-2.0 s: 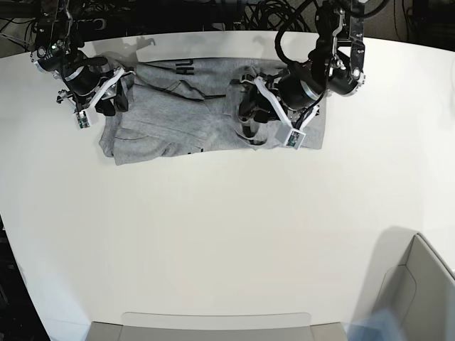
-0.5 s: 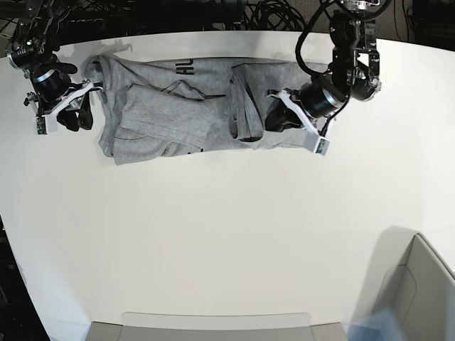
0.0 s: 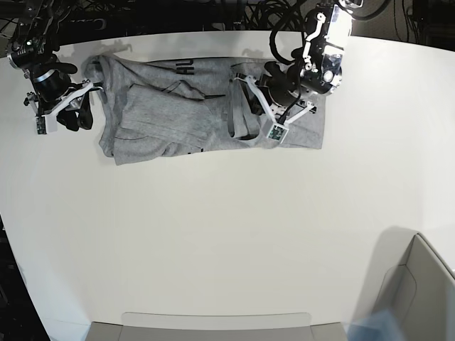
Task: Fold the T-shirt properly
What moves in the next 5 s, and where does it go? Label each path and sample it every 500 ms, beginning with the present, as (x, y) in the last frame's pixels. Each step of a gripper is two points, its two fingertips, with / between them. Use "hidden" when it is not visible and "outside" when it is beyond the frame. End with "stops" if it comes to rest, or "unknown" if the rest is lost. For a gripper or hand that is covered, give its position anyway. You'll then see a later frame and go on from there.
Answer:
grey printed T-shirt: (209, 107) (209, 107) (209, 107) (210, 107) (213, 107) (210, 111) (192, 118) (182, 122) (198, 122) (219, 120) (226, 117)
robot's left gripper: (251, 105)/(250, 105) (224, 115)/(223, 115) (232, 113)/(231, 113) (232, 113)/(231, 113) (236, 110)/(235, 109) (238, 101)/(238, 100) (238, 102)/(238, 102) (280, 106)/(280, 106) (293, 105)/(292, 104) stops
robot's right gripper: (86, 127)/(76, 128) (92, 132)/(81, 133) (98, 115)/(90, 114) (117, 118)/(109, 117) (140, 118)/(132, 117) (154, 124)/(151, 124) (106, 140)/(104, 140) (108, 154)/(106, 155) (156, 152)/(153, 153) (224, 144)/(223, 146) (248, 122)/(242, 128)

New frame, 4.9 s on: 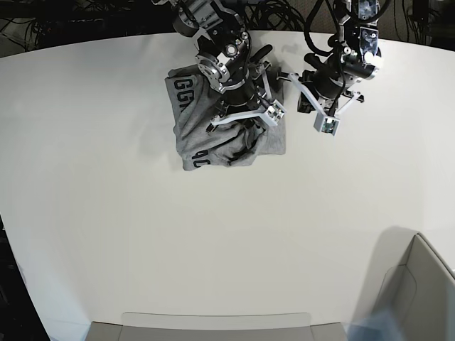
robot's left gripper: (295, 104)/(295, 104) (315, 109)/(315, 109) (322, 111)/(322, 111) (322, 110)/(321, 109) (318, 109)/(318, 109) (322, 111)/(321, 111) (356, 110)/(356, 110) (356, 108)/(355, 108) (352, 107)/(352, 107) stops
robot's right gripper: (246, 124)/(245, 126) (267, 142)/(251, 157) (203, 128)/(183, 139) (195, 138)/(176, 148) (201, 137)/(199, 138) (257, 90)/(255, 92) (265, 58)/(264, 61) (279, 46)/(277, 66) (234, 123)/(226, 133) (208, 143)/(208, 143) (265, 158)/(265, 158)

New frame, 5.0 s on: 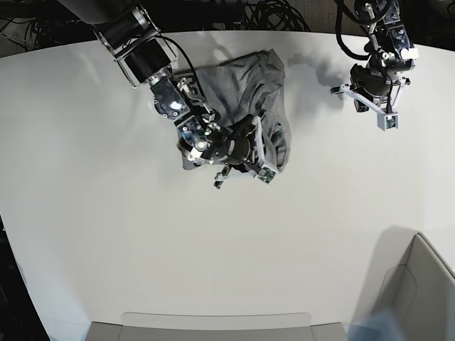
grey printed T-shirt: (230, 114) (240, 116) (240, 115) (240, 115) (240, 115) (240, 115) (240, 115) (242, 115) (247, 116) stops
robot's left gripper: (352, 107)/(352, 107) (352, 107)/(351, 107) (334, 105)/(333, 105) (335, 103)/(335, 103) (284, 116)/(283, 116) (277, 103)/(276, 103) (277, 93)/(277, 93) (268, 92)/(268, 92) (283, 133)/(283, 133) (276, 175)/(275, 175) (276, 116)/(275, 116)
robot's right gripper: (260, 157)/(260, 157) (298, 166)/(298, 166) (302, 131)/(297, 144) (291, 130)/(284, 145) (187, 151)/(185, 152) (182, 131)/(180, 132) (186, 129)/(184, 131) (204, 131)/(202, 132) (232, 88)/(231, 90) (226, 100)/(224, 102) (195, 97)/(193, 98)

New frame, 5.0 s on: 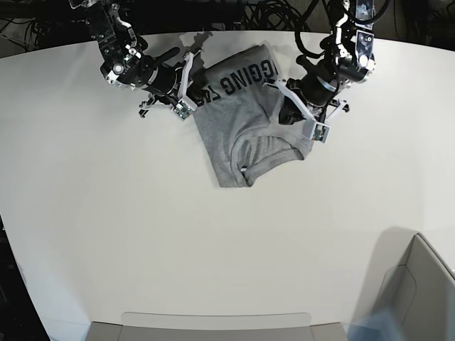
grey printed T-shirt: (250, 117) (266, 130) (283, 143) (296, 154) (296, 155) (300, 160) (332, 169) (349, 170) stops
robot's left gripper: (276, 116)/(275, 116) (238, 85)/(238, 85) (269, 97)/(269, 97) (332, 130)/(332, 130) (310, 144)/(310, 144) (303, 143)/(303, 143) (349, 152)/(348, 152) (369, 190)/(369, 190) (384, 84)/(383, 84) (373, 3)/(373, 3) outside
robot's right gripper: (195, 97)/(193, 98) (196, 104)/(194, 105) (235, 117)/(234, 119) (257, 102)/(255, 104) (200, 96)/(199, 98) (183, 93)/(181, 95) (182, 93)/(180, 95) (173, 122)/(171, 123) (177, 25)/(175, 26) outside outside

